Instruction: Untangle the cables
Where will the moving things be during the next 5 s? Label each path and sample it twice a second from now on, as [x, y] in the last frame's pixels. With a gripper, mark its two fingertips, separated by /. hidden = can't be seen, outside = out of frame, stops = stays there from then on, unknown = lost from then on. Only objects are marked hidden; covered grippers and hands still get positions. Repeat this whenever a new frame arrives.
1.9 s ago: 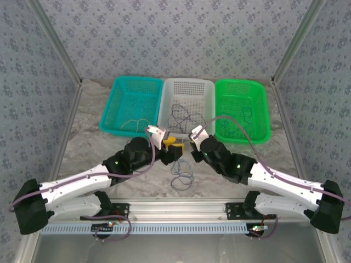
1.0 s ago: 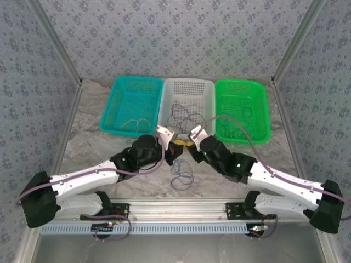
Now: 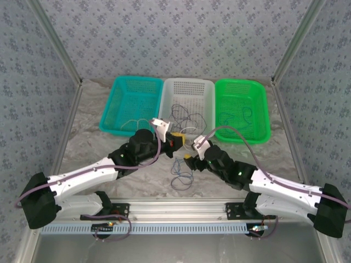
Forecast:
white cable: [188, 139] [187, 134] [184, 130] [177, 122] [172, 116] [163, 115] [162, 114] [165, 114] [155, 106] [132, 87] [126, 90]
black cable: [181, 176] [181, 176] [181, 176] [181, 176] [181, 176] [181, 176] [181, 176] [182, 176] [187, 177] [195, 177] [198, 178]
robot's left gripper: [185, 136]/[185, 136] [186, 134]/[186, 134] [178, 128]/[178, 128] [168, 116]/[168, 116] [164, 111]/[164, 111] [151, 102]/[151, 102] [157, 103]/[157, 103] [157, 103]/[157, 103] [146, 94]/[146, 94] [120, 66]/[120, 66] [117, 69]/[117, 69]
robot's right gripper: [186, 155]/[199, 145] [191, 145]/[203, 140] [198, 148]/[206, 146] [205, 156]/[209, 156] [212, 162]/[214, 162] [215, 166]/[220, 165] [189, 165]/[204, 160] [167, 166]/[181, 156] [176, 162]/[177, 162] [181, 166]/[181, 166] [183, 164]/[184, 164]

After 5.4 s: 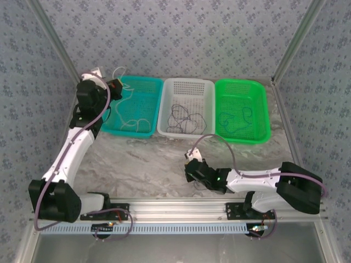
white cable: [124, 96] [130, 112] [130, 114] stops
white cable: hidden hidden hidden hidden [190, 156] [192, 156] [189, 156] [184, 155] [180, 156] stops
robot's left gripper: [118, 80]/[118, 80] [121, 92]/[125, 90] [130, 103]/[142, 99] [156, 128]/[166, 132] [173, 147]/[180, 151] [184, 155]/[186, 156] [183, 154]/[183, 154] [177, 152]/[177, 152] [172, 151]/[172, 151] [170, 153]/[170, 153] [172, 155]/[172, 155]
robot's right gripper: [188, 164]/[188, 164] [189, 163]/[190, 163] [193, 158]/[193, 158] [195, 154]/[196, 154] [195, 154]/[196, 154] [195, 155]/[196, 154] [200, 160]/[212, 158] [196, 159]/[211, 155] [196, 151]/[211, 148] [193, 158]/[207, 151] [184, 154]/[197, 145]

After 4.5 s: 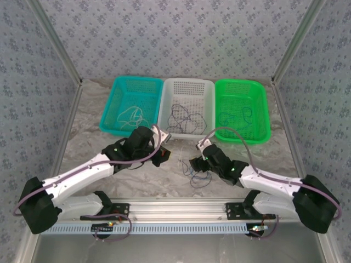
white cable: [180, 156] [180, 155] [174, 153] [161, 143] [163, 135] [157, 131] [150, 116] [137, 102] [131, 98] [136, 117] [137, 122]
robot's left gripper: [170, 153]/[170, 153] [172, 156]/[172, 156] [167, 153]/[167, 153] [149, 137]/[149, 137] [147, 127]/[147, 127] [149, 123]/[149, 123] [138, 102]/[138, 102] [127, 79]/[127, 79] [120, 75]/[120, 75] [116, 89]/[125, 84] [122, 106]/[139, 101]
robot's right gripper: [193, 158]/[206, 151] [184, 153]/[197, 145] [194, 144]/[195, 143] [201, 150]/[201, 150] [210, 152]/[212, 152] [214, 156]/[216, 155] [212, 155]/[218, 154] [207, 158]/[222, 156] [202, 161]/[217, 158] [203, 162]/[217, 158] [195, 162]/[208, 157]

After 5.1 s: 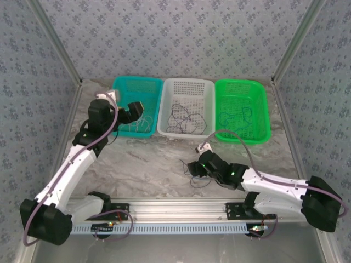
black cable: [197, 176] [197, 176] [195, 174] [193, 170] [192, 168] [190, 164] stops
blue cable: [197, 173] [197, 173] [196, 172] [196, 172] [195, 170] [194, 167] stops
robot's left gripper: [122, 109]/[139, 104] [124, 122]/[141, 119] [123, 124]/[141, 120] [127, 123]/[143, 120] [141, 125]/[157, 126] [155, 134]/[167, 137] [167, 142]/[174, 143] [171, 140]/[178, 143] [173, 140]/[179, 143] [177, 138]/[182, 140] [174, 137]/[177, 139]
robot's right gripper: [191, 163]/[204, 158] [178, 167]/[188, 161] [185, 165]/[186, 165] [181, 155]/[182, 155] [182, 147]/[183, 147] stops

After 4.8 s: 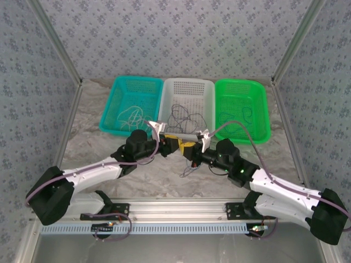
black cable: [188, 163] [189, 165] [190, 164] [190, 155] [188, 146] [185, 147] [186, 146] [187, 143] [188, 139] [193, 138] [205, 140]
robot's left gripper: [178, 138]/[181, 140] [170, 137]/[171, 138] [168, 140]/[175, 145] [169, 152]/[177, 157] [168, 148]/[176, 155] [174, 143]/[182, 151] [180, 140]/[188, 148] [186, 144]/[192, 150] [183, 143]/[189, 147] [174, 147]/[182, 149] [172, 150]/[180, 151]
robot's right gripper: [181, 146]/[181, 146] [183, 153]/[184, 153] [185, 150]/[185, 150] [184, 137]/[184, 136] [182, 126]/[183, 126] [179, 127]/[180, 127] [176, 127]/[176, 126] [175, 127]/[176, 126] [186, 119]/[186, 119] [201, 117]/[201, 116] [211, 114]/[211, 113]

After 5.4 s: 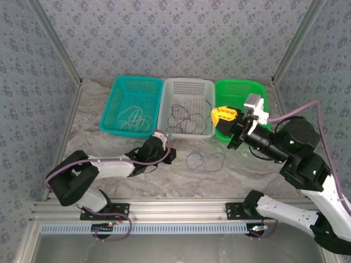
black cable: [214, 141] [203, 126] [201, 109] [195, 110] [187, 115] [180, 119] stops
robot's left gripper: [176, 152]/[176, 152] [174, 152]/[177, 153] [167, 153]/[174, 154] [160, 151]/[170, 152] [156, 151]/[169, 153] [151, 152]/[165, 153] [168, 161]/[180, 163] [177, 164]/[188, 165] [180, 167]/[189, 167] [184, 167]/[185, 167] [182, 159]/[182, 159]
robot's right gripper: [211, 112]/[212, 111] [204, 103]/[204, 102] [190, 76]/[190, 75] [188, 75]/[188, 75] [181, 87]/[187, 86] [183, 105]/[197, 104] [204, 128]/[219, 126] [218, 130]/[234, 132] [222, 132]/[239, 135] [225, 134]/[242, 137] [214, 147]/[229, 147]

